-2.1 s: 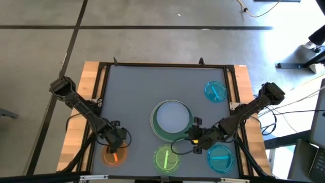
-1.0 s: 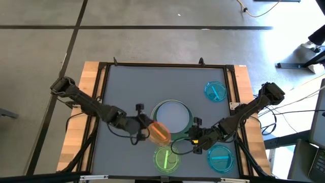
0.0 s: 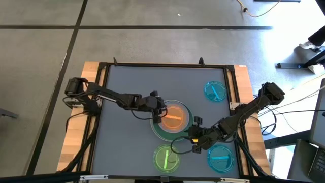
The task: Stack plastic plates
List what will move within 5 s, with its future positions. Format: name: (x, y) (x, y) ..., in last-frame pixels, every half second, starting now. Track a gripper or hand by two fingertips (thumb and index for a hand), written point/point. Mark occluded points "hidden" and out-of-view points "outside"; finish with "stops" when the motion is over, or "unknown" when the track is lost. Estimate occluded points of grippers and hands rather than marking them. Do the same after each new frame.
blue plastic plate: (220, 159) (220, 159) (220, 159) (220, 159) (219, 158) (204, 153) (185, 128) (176, 118) (172, 114) stops
robot's left gripper: (166, 107)/(167, 110) (163, 122)/(163, 125) (161, 131)/(160, 134) (161, 130)/(160, 133) (161, 129)/(160, 133) (158, 130)/(157, 133) (149, 128)/(148, 131) (145, 126)/(144, 129) stops
robot's right gripper: (184, 137)/(185, 132) (198, 148)/(198, 143) (214, 150)/(216, 146) (216, 148)/(218, 144) (218, 147)/(218, 146) (209, 142)/(209, 142) (193, 122)/(193, 122) (182, 101)/(182, 101) (178, 105)/(178, 105) (174, 112)/(175, 106) (179, 147)/(178, 139)

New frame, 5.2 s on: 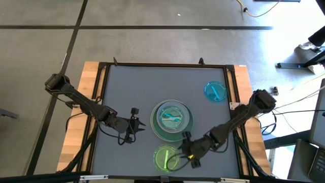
lime green plastic plate: (167, 159) (167, 159) (167, 159) (169, 156) (168, 155) (171, 132) (173, 117) stops
robot's right gripper: (180, 156)/(178, 149) (179, 172)/(176, 164) (177, 168)/(174, 162) (177, 165)/(177, 164) (174, 165)/(174, 165) (172, 151)/(172, 151) (173, 129)/(173, 129) (170, 127)/(170, 127) (171, 128)/(172, 123) (189, 108)/(191, 102) (203, 99)/(207, 94)

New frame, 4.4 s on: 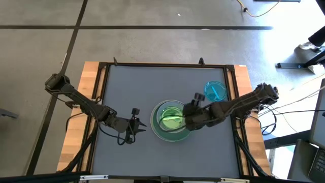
blue plastic plate: (215, 91) (215, 91) (215, 91) (215, 89) (208, 87) (192, 94) (177, 105) (172, 116) stops
passerby's hand: outside outside (12, 161)/(12, 169) (41, 119)/(37, 126) (65, 59)/(63, 65) (75, 29)/(73, 35) (81, 12)/(78, 18) outside outside outside outside
robot's left gripper: (147, 127)/(146, 130) (147, 127)/(146, 130) (147, 126)/(146, 130) (147, 126)/(146, 130) (147, 126)/(146, 130) (147, 126)/(146, 130) (147, 124)/(147, 128) (147, 125)/(147, 128) (147, 122)/(146, 125) (142, 109)/(142, 111) (134, 102)/(134, 103)
robot's right gripper: (185, 112)/(187, 105) (202, 99)/(206, 94) (204, 95)/(208, 92) (206, 93)/(209, 92) (202, 93)/(202, 93) (187, 96)/(188, 95) (177, 114)/(177, 114) (173, 125)/(173, 125) (172, 126)/(172, 121) (173, 129)/(172, 123) (175, 136)/(174, 134)

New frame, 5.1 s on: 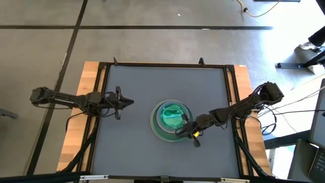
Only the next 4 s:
robot's left gripper: (134, 102)/(134, 102) (132, 98)/(132, 98) (132, 97)/(132, 97) (132, 97)/(132, 97) (131, 96)/(131, 96) (127, 95)/(127, 95) (127, 98)/(127, 98) stops
robot's right gripper: (176, 137)/(176, 136) (182, 120)/(182, 120) (191, 105)/(191, 105) (198, 102)/(198, 102) (204, 101)/(204, 101) stops

